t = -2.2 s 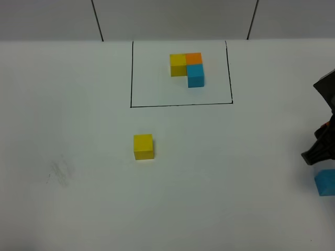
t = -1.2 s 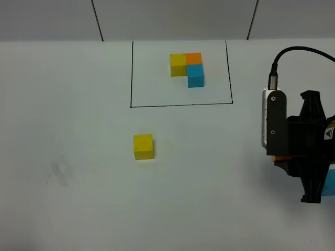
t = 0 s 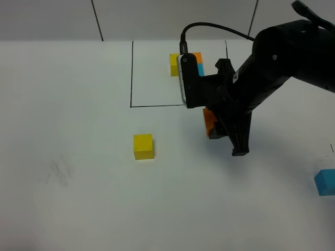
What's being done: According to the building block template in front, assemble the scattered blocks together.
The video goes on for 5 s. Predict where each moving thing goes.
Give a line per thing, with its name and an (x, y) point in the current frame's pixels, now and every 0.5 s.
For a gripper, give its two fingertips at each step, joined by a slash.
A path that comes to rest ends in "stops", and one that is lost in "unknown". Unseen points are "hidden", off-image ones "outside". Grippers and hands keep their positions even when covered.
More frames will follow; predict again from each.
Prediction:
orange block: (214, 122) (188, 130) (178, 132) (172, 134) (164, 136) (163, 136) (162, 136) (161, 137) (161, 139) (162, 145) (162, 147)
black robot gripper: (214, 135)/(213, 113) (189, 143)/(186, 122) (180, 144)/(177, 124) (174, 146)/(170, 125) (166, 149)/(163, 128) (164, 148)/(162, 128) (162, 147)/(161, 127) (161, 148)/(161, 128) (160, 151)/(161, 131) (160, 156)/(162, 137) (160, 159)/(163, 139)

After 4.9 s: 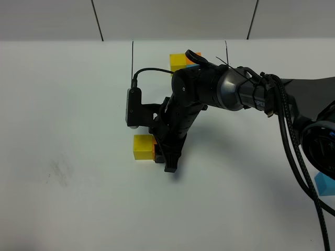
black robot gripper: (160, 159)/(163, 140) (160, 159)/(163, 139) (161, 163)/(164, 133) (176, 153)/(178, 121) (196, 139)/(198, 106) (217, 123)/(222, 94) (250, 115)/(266, 96) (291, 141)/(305, 125) (322, 164)/(334, 150) (321, 176)/(334, 163) (317, 186)/(334, 174)

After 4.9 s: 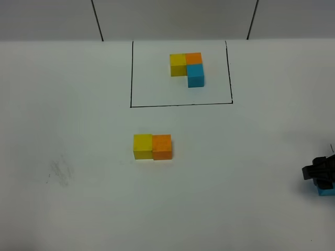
blue block: (327, 183) (327, 183) (328, 181) hidden hidden hidden hidden (282, 175) (240, 171) hidden hidden
black robot gripper: (318, 185)/(334, 173) (312, 190)/(334, 177) (318, 189)/(334, 178) (321, 182)/(334, 171) (323, 175)/(334, 164) (313, 177)/(328, 166) (299, 181)/(318, 171) (273, 182)/(294, 173) (226, 177)/(246, 169) (193, 179)/(213, 171) (174, 178)/(193, 170)

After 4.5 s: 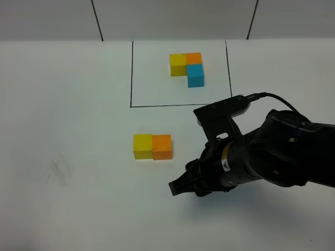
black robot gripper: (192, 179)/(212, 171) (173, 178)/(192, 170) (157, 178)/(177, 169) (155, 177)/(174, 168) (153, 175)/(173, 167) (153, 173)/(173, 166) (152, 170)/(172, 164) (152, 167)/(172, 162) (152, 166)/(173, 160) (154, 168)/(175, 163) (153, 167)/(175, 162)

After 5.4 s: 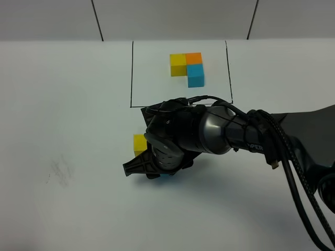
black robot gripper: (153, 167)/(175, 162) (153, 166)/(174, 160) (154, 164)/(175, 157) (155, 163)/(176, 156) (155, 163)/(176, 155) (154, 163)/(177, 154) (152, 164)/(180, 153) (148, 167)/(185, 151) (150, 171)/(187, 153) (144, 174)/(182, 156) (140, 176)/(179, 156)

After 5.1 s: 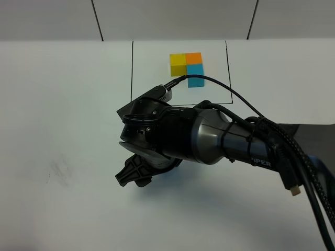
black robot gripper: (139, 177)/(178, 156) (139, 169)/(181, 146) (150, 151)/(192, 127) (183, 137)/(221, 114) (232, 136)/(268, 114) (288, 142)/(325, 121) outside outside outside outside outside

